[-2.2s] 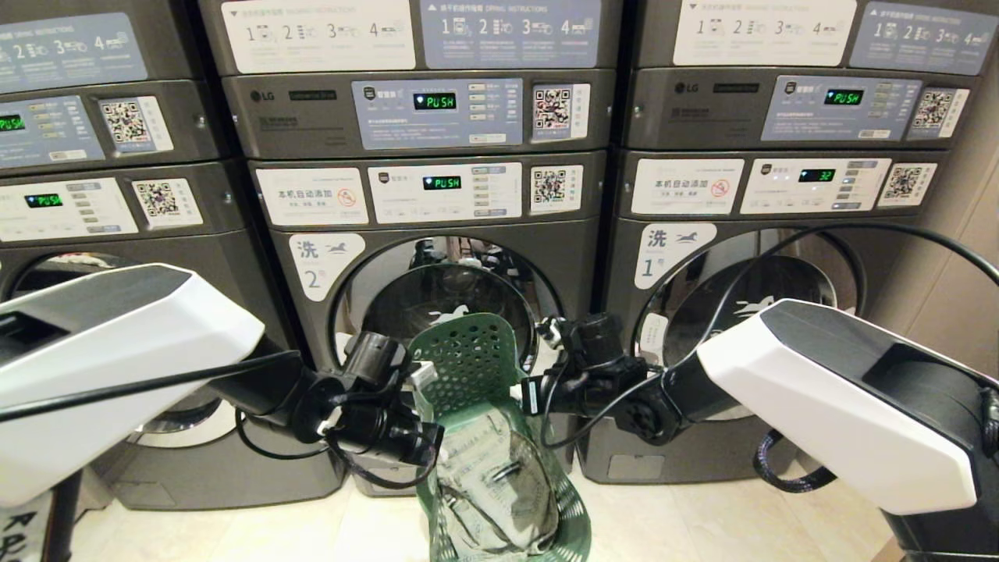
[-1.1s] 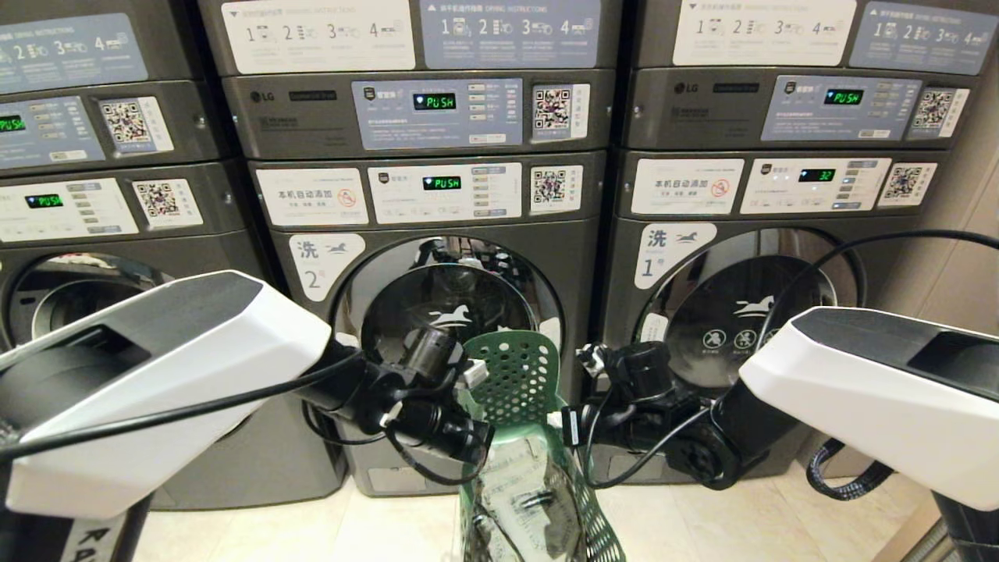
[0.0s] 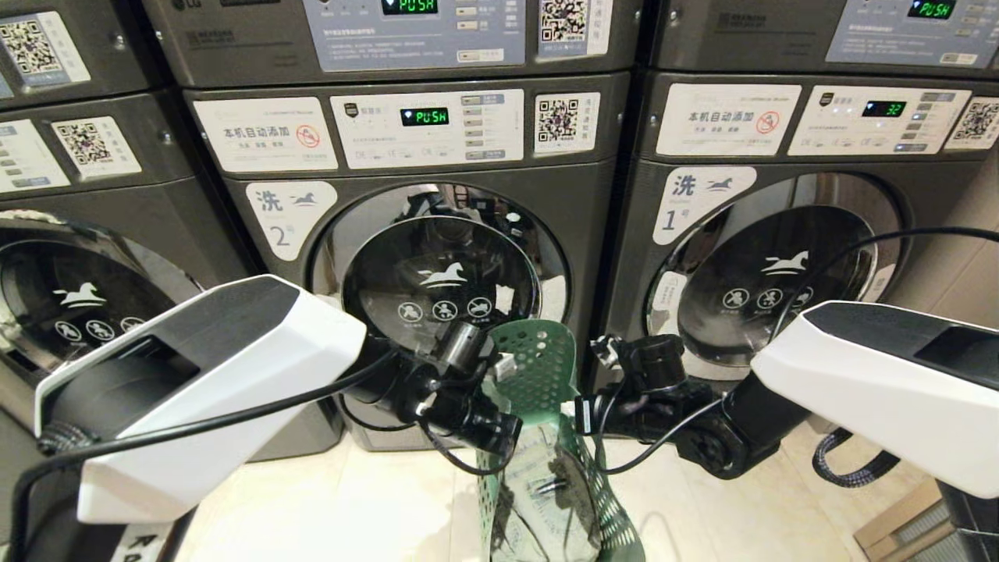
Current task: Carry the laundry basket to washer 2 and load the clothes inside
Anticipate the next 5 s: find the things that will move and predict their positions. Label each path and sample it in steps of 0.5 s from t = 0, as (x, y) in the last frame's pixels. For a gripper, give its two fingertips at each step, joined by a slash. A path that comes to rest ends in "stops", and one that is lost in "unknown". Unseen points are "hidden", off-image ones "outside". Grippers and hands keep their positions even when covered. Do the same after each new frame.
green laundry basket: (551, 462) (552, 459) (552, 452) (551, 446) (551, 437) (552, 428) (551, 428) (549, 427) (551, 432) (557, 436) (560, 437)
robot's left gripper: (515, 443)/(518, 444) (520, 440)/(524, 441) (525, 434)/(529, 435) (525, 435)/(529, 437) (527, 425)/(531, 426) (528, 411)/(532, 412) (527, 407)/(530, 408) (526, 407)/(529, 408) (517, 405)/(540, 411) (505, 412)/(544, 422) (501, 413)/(543, 423)
robot's right gripper: (563, 402)/(567, 402) (564, 402)/(569, 401) (562, 397)/(566, 396) (563, 399)/(567, 398) (565, 391)/(569, 390) (568, 382)/(572, 381) (569, 384)/(573, 383) (568, 383)/(572, 382) (569, 389)/(580, 386) (562, 402)/(594, 392) (567, 416)/(608, 404)

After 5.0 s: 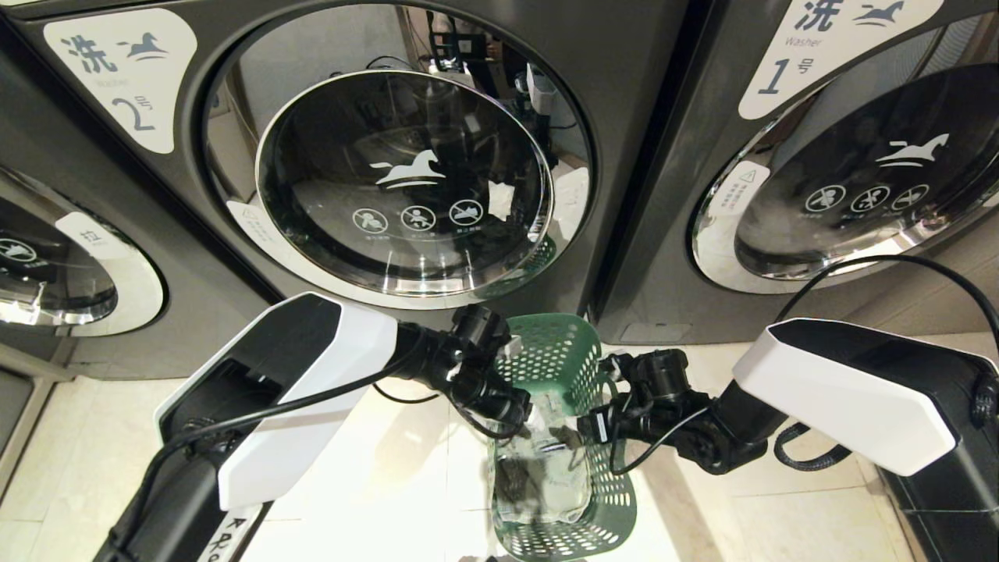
robot's left gripper: (501, 413)/(543, 423) (496, 412)/(538, 421) (465, 413)/(510, 424) (450, 410)/(496, 421) (445, 393)/(493, 399) (448, 376)/(500, 372) (419, 391)/(474, 387) (409, 385)/(412, 384) (286, 408)/(289, 408) (160, 455)/(164, 455) (43, 551)/(48, 550)
robot's right gripper: (567, 416)/(608, 404) (583, 425)/(629, 411) (593, 426)/(641, 413) (600, 433)/(650, 419) (600, 430)/(650, 415) (604, 422)/(655, 406) (614, 443)/(664, 424) (654, 425)/(661, 423) (704, 407)/(706, 406) (780, 437)/(783, 436) (950, 462)/(954, 462)

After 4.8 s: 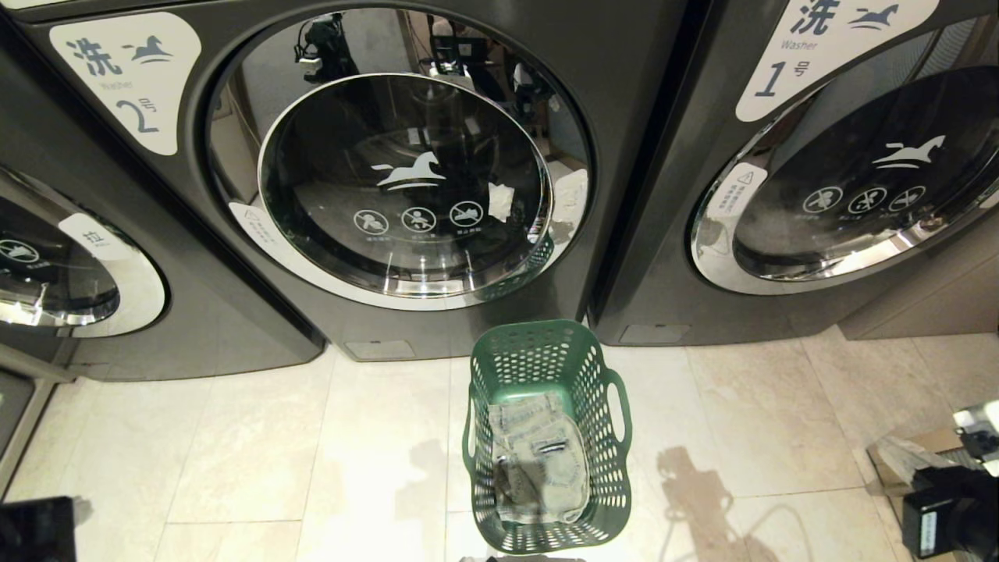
robot's left gripper: (83, 502)/(87, 502) outside outside outside outside stops
robot's right gripper: (886, 443)/(890, 442) (982, 553)/(987, 552) outside outside outside stops

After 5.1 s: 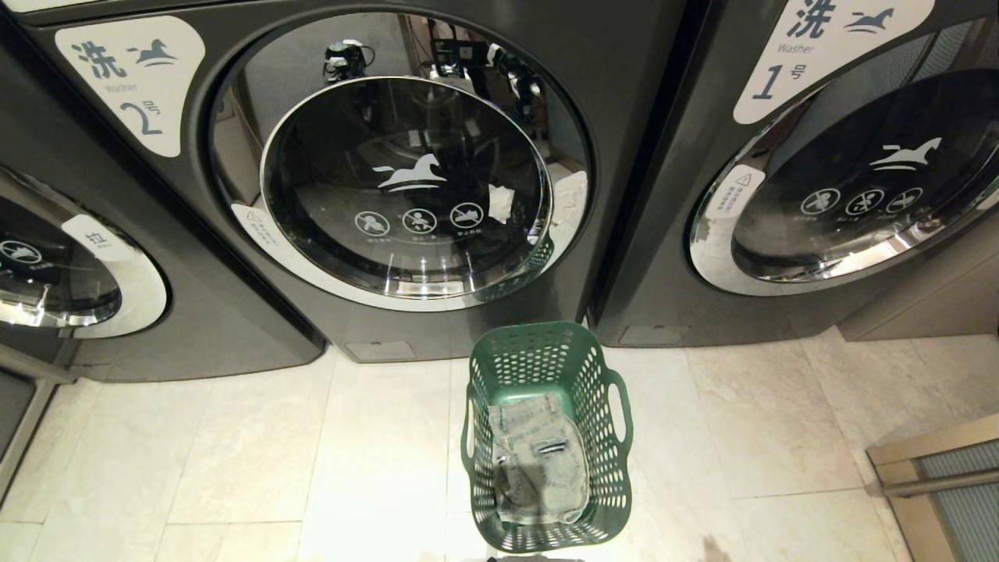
green laundry basket: (549, 437) (549, 437) (538, 437) (512, 437) (455, 436) (399, 436) (353, 436) (340, 436) stops

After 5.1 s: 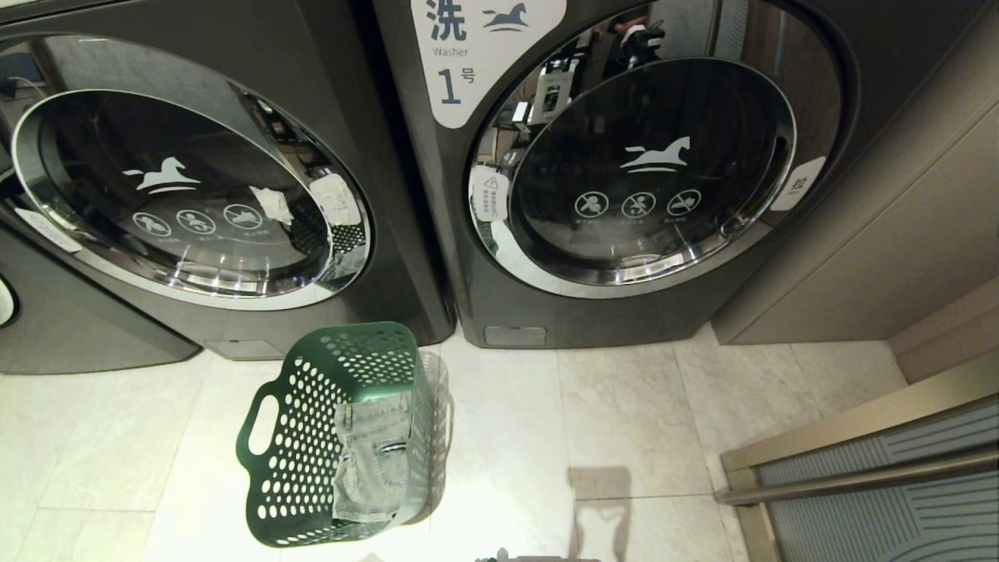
green laundry basket: (340, 436) (340, 437) (332, 462) (328, 475) stops
robot's left gripper: outside outside outside outside outside outside outside outside (88, 295)/(92, 293) (130, 326)/(140, 315) (232, 339)/(245, 356)

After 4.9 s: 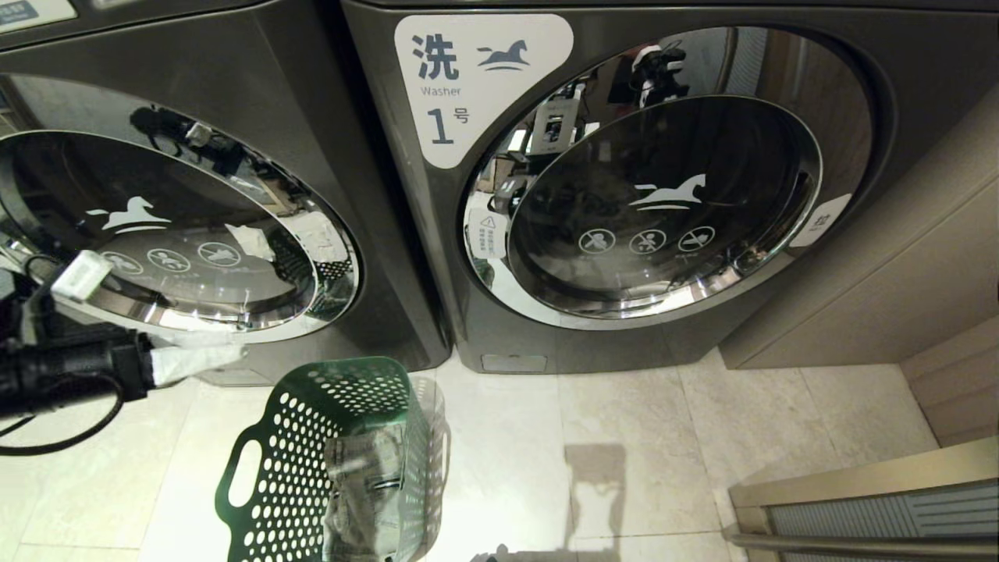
robot's left gripper: (221, 339)/(234, 350) (240, 296)/(260, 335) (246, 277)/(268, 315) (269, 271)/(296, 304) (274, 253)/(305, 275) (279, 256)/(308, 278) (280, 257)/(306, 283) (283, 258)/(308, 284) (283, 247)/(309, 273) (291, 246)/(315, 272) (300, 245)/(324, 271)

